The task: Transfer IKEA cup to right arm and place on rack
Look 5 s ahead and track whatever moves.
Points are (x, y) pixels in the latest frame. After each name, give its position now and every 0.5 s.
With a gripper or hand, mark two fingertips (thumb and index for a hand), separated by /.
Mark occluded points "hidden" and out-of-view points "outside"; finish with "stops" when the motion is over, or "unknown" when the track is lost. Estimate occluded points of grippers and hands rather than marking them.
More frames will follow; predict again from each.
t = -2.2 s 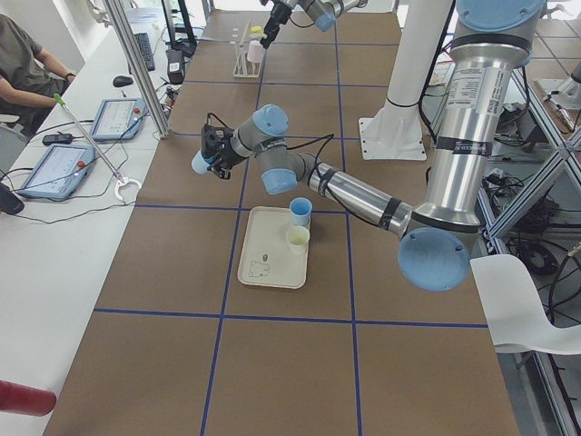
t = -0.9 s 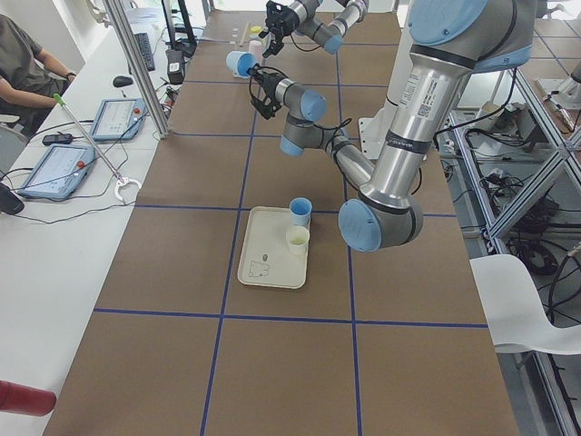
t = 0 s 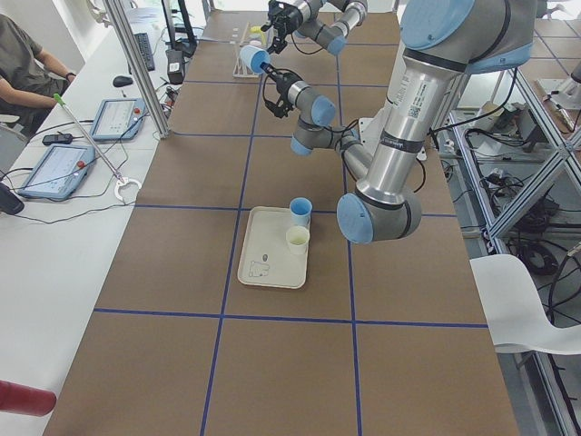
light blue cup: (254, 59) (260, 54) (265, 49) (271, 45) (272, 45) (272, 45) (267, 43) (248, 33) (236, 24) (232, 16) (231, 12)
hand on the right: (72, 78)/(73, 84) (72, 78)/(73, 84) (72, 78)/(73, 84) (72, 78)/(73, 84) (72, 78)/(73, 84) (72, 78)/(73, 84) (68, 73)/(68, 77) (45, 41)/(42, 38) (28, 19)/(23, 12) (17, 9)/(12, 5) (11, 3)/(5, 1)
robot's left gripper: (267, 61)/(267, 60) (274, 55)/(274, 55) (277, 52)/(276, 51) (279, 50)/(279, 50) (281, 50)/(280, 50) (284, 52)/(278, 45) (289, 56)/(277, 42) (287, 56)/(277, 39) (283, 64)/(279, 42) (276, 77)/(276, 53) (270, 84)/(271, 59)
robot's right gripper: (263, 32)/(267, 54) (263, 32)/(267, 54) (263, 32)/(267, 54) (264, 33)/(268, 55) (263, 34)/(267, 54) (262, 39)/(265, 55) (256, 34)/(260, 50) (237, 18)/(240, 34) (221, 19)/(225, 27) (220, 16)/(224, 15) (223, 7)/(226, 2)

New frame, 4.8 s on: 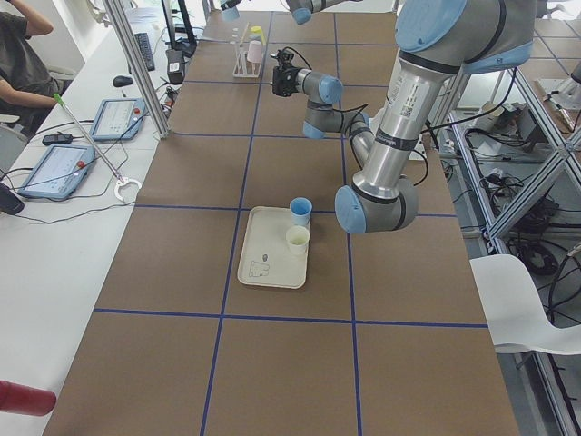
light blue cup: (231, 12) (231, 12) (231, 13) (231, 18) (232, 21) (235, 24) (237, 29) (238, 34) stops
robot's left gripper: (272, 82)/(273, 57) (265, 88)/(267, 62) (262, 100)/(266, 74) (263, 105)/(267, 80) (263, 106)/(268, 81) (264, 105)/(268, 80) (264, 105)/(269, 79) (263, 105)/(268, 79) (255, 106)/(261, 80) (242, 140)/(252, 118) (242, 196)/(257, 178)
robot's right gripper: (222, 10)/(226, 5) (225, 8)/(227, 2) (224, 11)/(226, 5) (223, 19)/(224, 12) (226, 23)/(227, 16) (229, 25)/(230, 18) (231, 26)/(232, 19) (234, 27)/(235, 18) (234, 21)/(234, 13) outside outside

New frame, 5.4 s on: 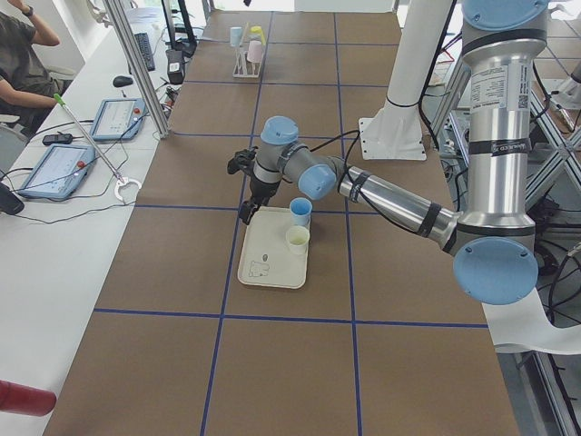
pale yellow cup: (298, 240) (298, 240) (298, 240) (298, 240) (299, 239) (299, 239) (285, 240) (256, 234) (216, 191) (217, 142) (226, 97)
hand on the right: (13, 4)/(7, 0) (35, 32)/(32, 33) (56, 61)/(56, 65) (70, 79)/(71, 85) stops
robot's left gripper: (248, 231)/(265, 214) (258, 247)/(275, 229) (274, 248)/(291, 231) (280, 253)/(295, 238) (284, 253)/(296, 241) (291, 246)/(293, 244) (281, 244)/(281, 244) (241, 232)/(241, 232) (216, 191)/(216, 190) (223, 138)/(222, 137) (240, 97)/(240, 96)
robot's right gripper: (248, 9)/(249, 12) (252, 19)/(254, 24) (252, 20)/(255, 25) (253, 19)/(255, 25) (253, 19)/(255, 25) (253, 19)/(255, 25) (253, 18)/(255, 24) (252, 19)/(254, 25) (249, 20)/(253, 28) (247, 20)/(252, 34) (251, 23)/(256, 40)

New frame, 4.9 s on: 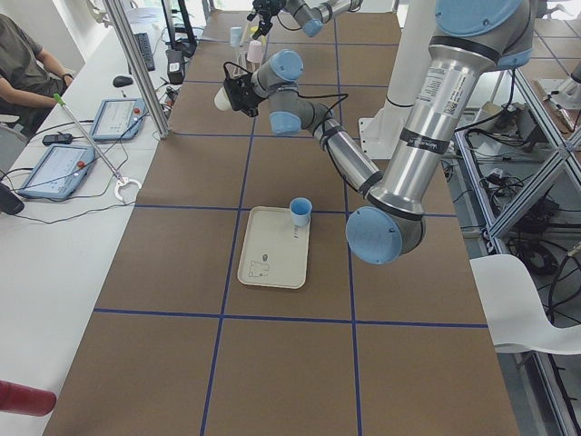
pale yellow cup: (225, 98) (234, 85) (244, 73) (253, 60) (258, 53) (261, 51) (264, 50) (267, 48) (270, 46) (269, 43) (263, 37)
robot's left gripper: (238, 100)/(238, 99) (248, 74)/(248, 74) (255, 65)/(255, 64) (264, 65)/(263, 65) (268, 59)/(268, 59) (269, 57)/(269, 57) (275, 54)/(275, 54) (280, 52)/(279, 52) (280, 52)/(279, 52) (285, 56)/(277, 47) (288, 56)/(276, 43)
robot's right gripper: (251, 22)/(255, 40) (254, 25)/(258, 43) (260, 31)/(264, 52) (261, 31)/(265, 53) (261, 33)/(265, 55) (261, 34)/(265, 56) (261, 35)/(265, 57) (260, 37)/(264, 57) (259, 39)/(263, 56) (259, 40)/(262, 56) (250, 30)/(253, 46)

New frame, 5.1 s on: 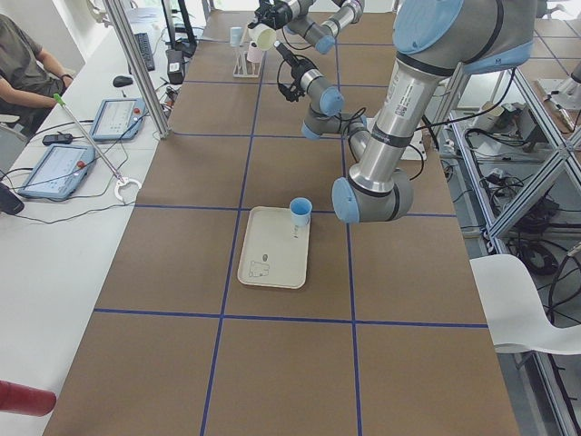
pale yellow cup: (262, 36) (248, 33) (240, 27) (237, 21) (234, 14) (230, 17) (227, 21) (226, 24) (228, 27) (232, 29) (235, 32)
robot's left gripper: (288, 56)/(276, 42) (287, 63)/(278, 45) (280, 81)/(276, 58) (273, 102)/(272, 76) (272, 127)/(273, 100) (270, 142)/(272, 114) stops
robot's right gripper: (247, 27)/(250, 43) (234, 23)/(236, 35) (223, 21)/(226, 25) (223, 15)/(226, 12) (227, 13)/(229, 6) (222, 17)/(224, 8) (216, 21)/(218, 13) (217, 26)/(219, 17) (222, 29)/(223, 20) (225, 31)/(227, 22) (227, 33)/(229, 25)

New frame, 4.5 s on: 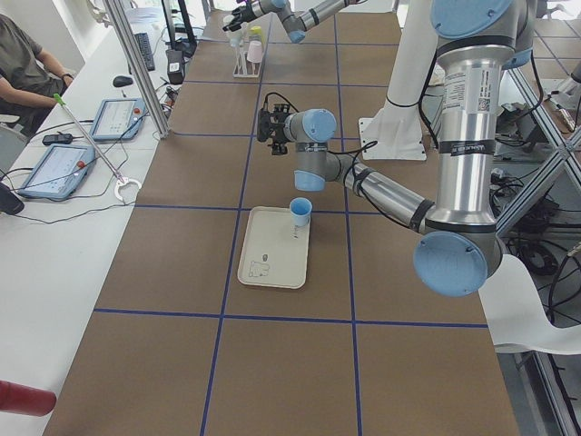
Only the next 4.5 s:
pale yellow cup: (232, 29) (235, 32) (236, 37) (237, 44) stops
robot's left gripper: (270, 144)/(271, 117) (270, 144)/(272, 117) (270, 143)/(272, 116) (270, 142)/(272, 115) (264, 146)/(267, 119) (263, 172)/(267, 146) (273, 201)/(280, 179) (282, 213)/(291, 193) (289, 221)/(298, 202) (293, 223)/(301, 206)
robot's right gripper: (225, 31)/(227, 22) (227, 33)/(229, 25) (229, 34)/(231, 24) (231, 34)/(232, 23) (230, 19)/(229, 11) (232, 1)/outside outside/(235, 5) (235, 6)/(239, 15) (237, 12)/(241, 21) (237, 12)/(241, 22)

